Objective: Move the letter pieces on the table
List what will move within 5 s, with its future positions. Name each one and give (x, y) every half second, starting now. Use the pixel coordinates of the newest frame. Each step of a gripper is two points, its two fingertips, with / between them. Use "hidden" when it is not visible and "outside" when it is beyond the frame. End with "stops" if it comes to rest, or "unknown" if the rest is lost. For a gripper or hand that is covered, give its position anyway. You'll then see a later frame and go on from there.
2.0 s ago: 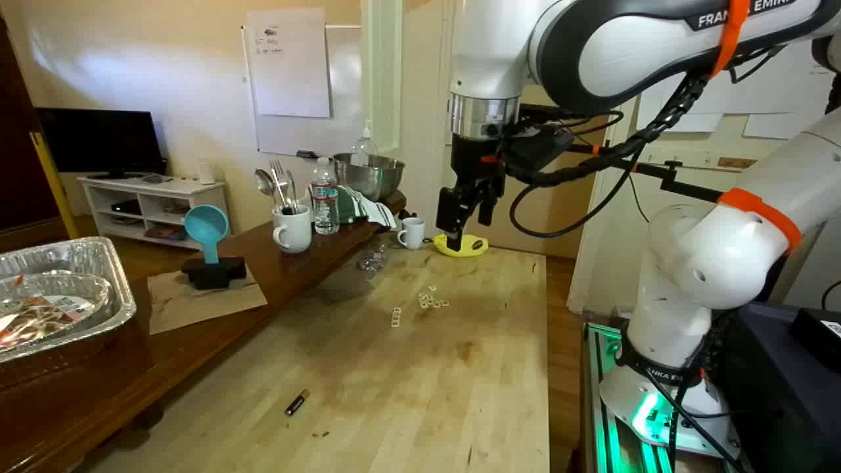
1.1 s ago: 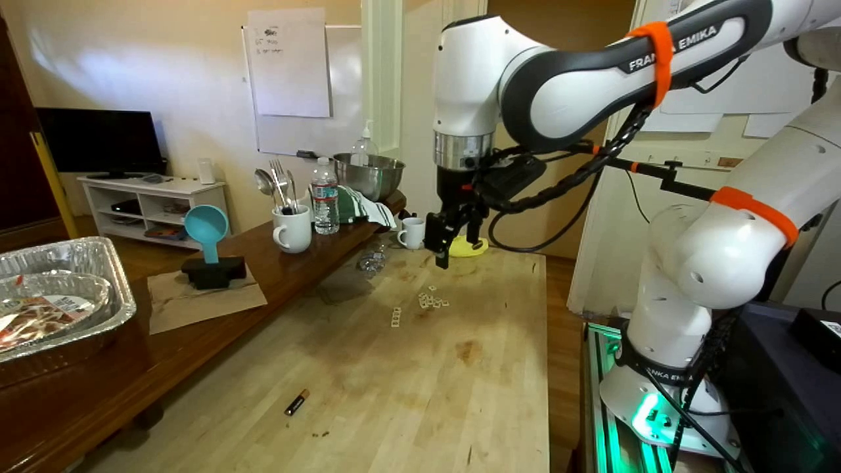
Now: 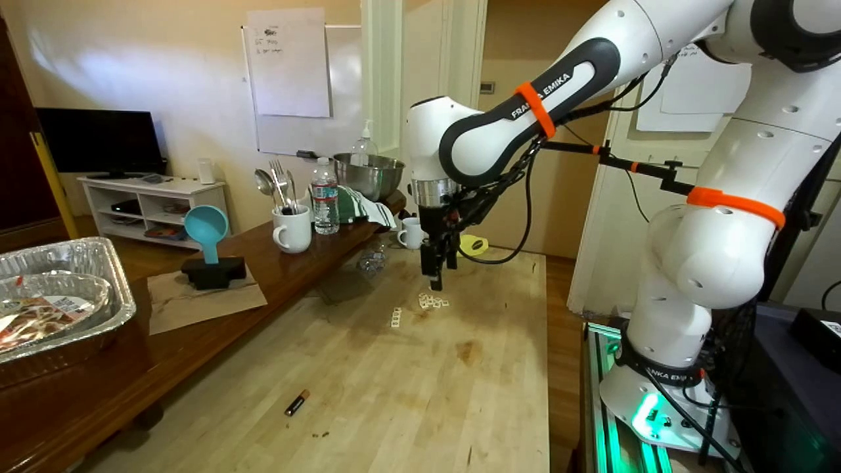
gripper: (452, 268)/(439, 288) (452, 268)/(438, 288) (438, 268)/(423, 286) (429, 273)/(412, 289) (422, 277)/(406, 292) (412, 281)/(403, 298) (410, 282)/(400, 299) (402, 287)/(393, 304) (397, 300)/(393, 308) stops

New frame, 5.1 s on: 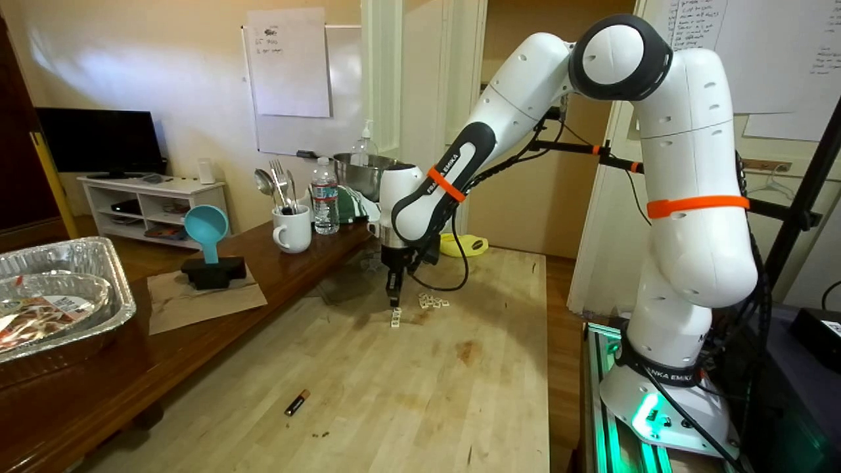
small white letter tile: (397, 310) (398, 309) (401, 308) (409, 300) (417, 293) stops
gripper: (395, 305)/(395, 305) (399, 308)/(399, 309) (402, 305)/(402, 305) (416, 292)/(416, 292) (417, 291)/(417, 292) (418, 282)/(418, 282) (434, 289)/(435, 289) (447, 295)/(448, 295) (449, 296)/(449, 297) stops

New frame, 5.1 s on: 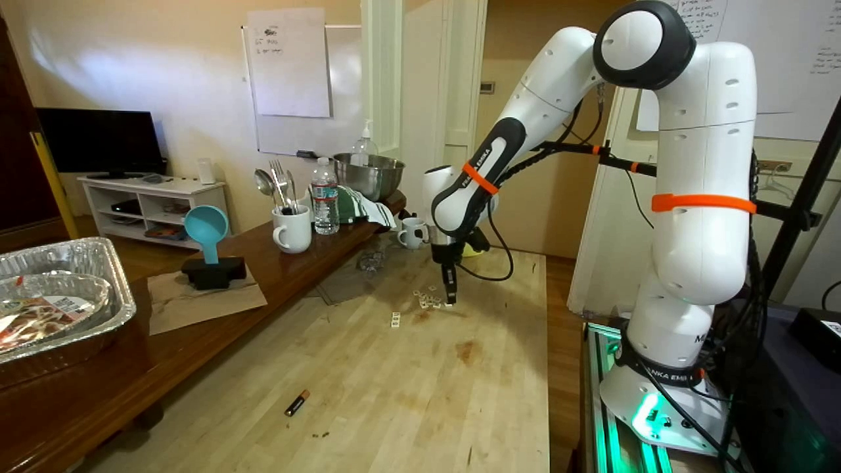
small white letter tile: (448, 305) (449, 309) (439, 314) (425, 314) (415, 311) (408, 308) stops
gripper: (452, 302)/(452, 302) (454, 305)/(454, 305) (444, 311)/(444, 312) (429, 313)/(429, 313) (417, 310)/(417, 310) (409, 307)/(409, 307) (407, 306)/(406, 306) (405, 295)/(404, 295) (408, 293)/(408, 293) (408, 299)/(407, 299) (406, 302)/(406, 302)

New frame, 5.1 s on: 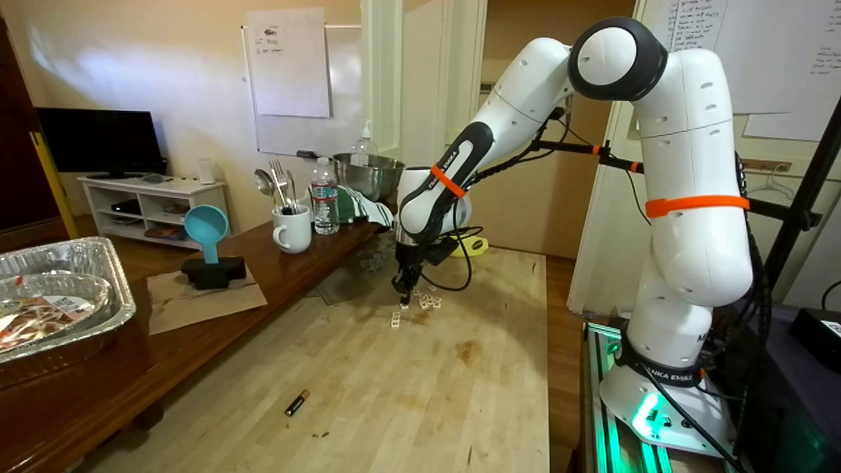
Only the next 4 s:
gripper: (406, 302)/(406, 303) (405, 304)/(404, 304) (403, 305)/(403, 305) (399, 306)/(399, 306) (399, 307)/(398, 307) (399, 307)/(398, 307) (397, 303)/(397, 304) (395, 300)/(388, 306) (401, 292)/(395, 308)

